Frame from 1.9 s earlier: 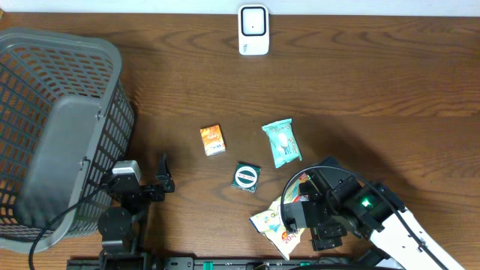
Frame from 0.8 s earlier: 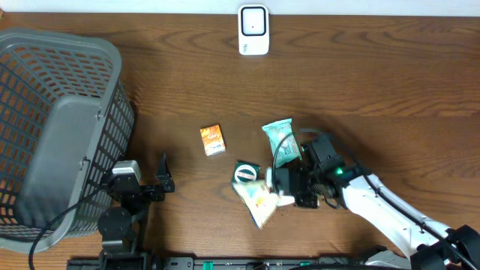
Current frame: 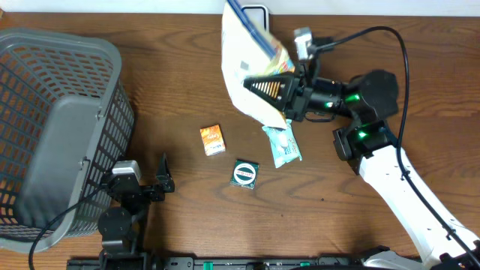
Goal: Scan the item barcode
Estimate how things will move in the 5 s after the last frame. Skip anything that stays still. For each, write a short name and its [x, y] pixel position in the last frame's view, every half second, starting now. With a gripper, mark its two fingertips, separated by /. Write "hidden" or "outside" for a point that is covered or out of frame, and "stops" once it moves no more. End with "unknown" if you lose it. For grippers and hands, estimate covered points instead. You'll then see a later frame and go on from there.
cream snack bag with blue edges: [255, 63] [252, 73] [248, 97] [246, 115] [254, 102] [275, 65] [272, 29] [274, 17] [314, 34] [395, 69] [438, 108]
robot's right gripper: [245, 81]/[245, 81] [243, 94]/[243, 94] [243, 108]/[242, 108] [245, 143]/[245, 143] [251, 116]/[251, 115] [291, 75]/[291, 75] [283, 33]/[284, 32] [280, 24]/[281, 24] [315, 26]/[316, 26] [407, 77]/[408, 77] [442, 118]/[462, 137]

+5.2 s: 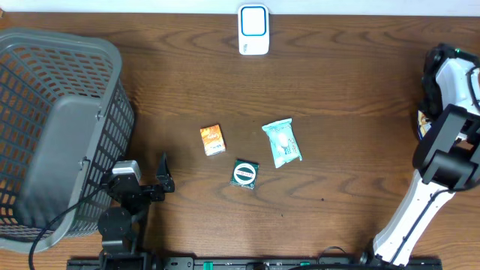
light teal wipes packet: [282, 143] [282, 143] [282, 143] [282, 143] [282, 143] [282, 142] [282, 143] [260, 157] [266, 129] [272, 142] [270, 144]
robot's right gripper: [441, 116]/[462, 139] [385, 59]/[414, 83] [266, 112]/[302, 115] [267, 136]/[295, 133] [269, 146]/[290, 139] [281, 141]/[292, 137] [280, 147]/[280, 147] [254, 161]/[254, 161] [264, 129]/[264, 129] [269, 135]/[279, 129] [272, 143]/[272, 143]

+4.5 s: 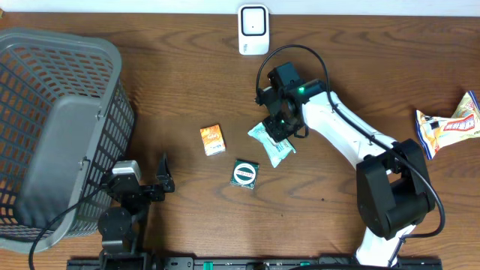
light teal wipes packet: [272, 143] [270, 144] [274, 145] [274, 145] [280, 142] [279, 141] [277, 140] hidden [260, 165] [257, 152] [252, 135]
robot's right gripper: [271, 133]/[277, 130] [271, 145]/[271, 145] [275, 146]/[275, 146] [272, 143]/[272, 143] [281, 143]/[292, 138] [270, 152]/[289, 139] [279, 156]/[299, 138] [290, 147]/[292, 145] [268, 170]/[268, 170] [258, 185]/[258, 185] [255, 180]/[255, 179]

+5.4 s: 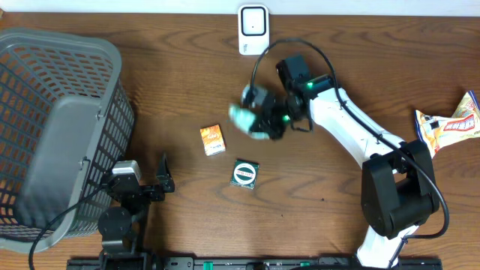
light teal wipes packet: [249, 122] hidden hidden hidden hidden [429, 70] stops
dark green box with white ring: [245, 175] [245, 175] [245, 175] [245, 175] [245, 175] [245, 175] [245, 175] [248, 175] [252, 175] [255, 175] [256, 177]
robot's right gripper: [253, 123]/[253, 123] [270, 60]/[270, 60] [266, 33]/[266, 33] [286, 40]/[286, 40] [409, 46]/[409, 46] [412, 57]/[449, 62] [363, 18]/[401, 31] [258, 104]/[295, 110] [230, 160]/[266, 159] [235, 174]/[266, 174] [242, 171]/[264, 171]

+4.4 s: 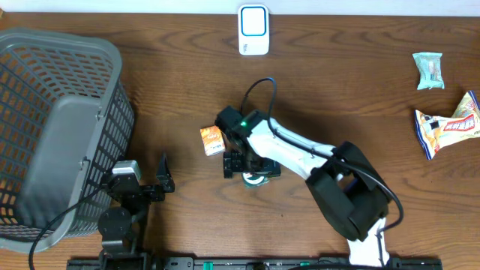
dark green box with white ring: [254, 175] [255, 177] [257, 179] [257, 180] [256, 180] [257, 180] [260, 179] [263, 178] [257, 104] [253, 15] [252, 10]
robot's right gripper: [233, 175]/[267, 175] [240, 172]/[263, 171] [250, 166]/[275, 171] [247, 175]/[280, 183] [238, 178]/[268, 185] [247, 182]/[264, 185] [255, 183]/[273, 186] [251, 177]/[267, 181] [246, 99]/[262, 100] [251, 29]/[269, 30] [242, 6]/[259, 4]

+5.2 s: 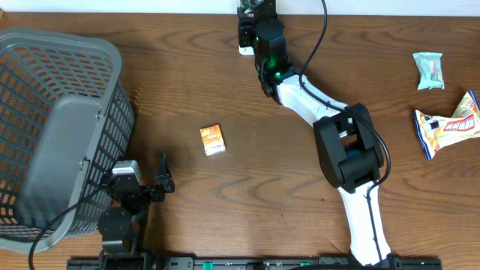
dark green box with white ring: [251, 7] hidden hidden [417, 92] [413, 96] stops
robot's right gripper: [242, 9]/[260, 7] [272, 26]/[290, 25] [384, 47]/[403, 51] [413, 65]/[447, 79] [347, 29]/[380, 42] [228, 117]/[257, 116] [216, 152]/[237, 148] [213, 150]/[233, 149] [212, 130]/[234, 137] [210, 131]/[231, 138] [212, 139]/[228, 144]

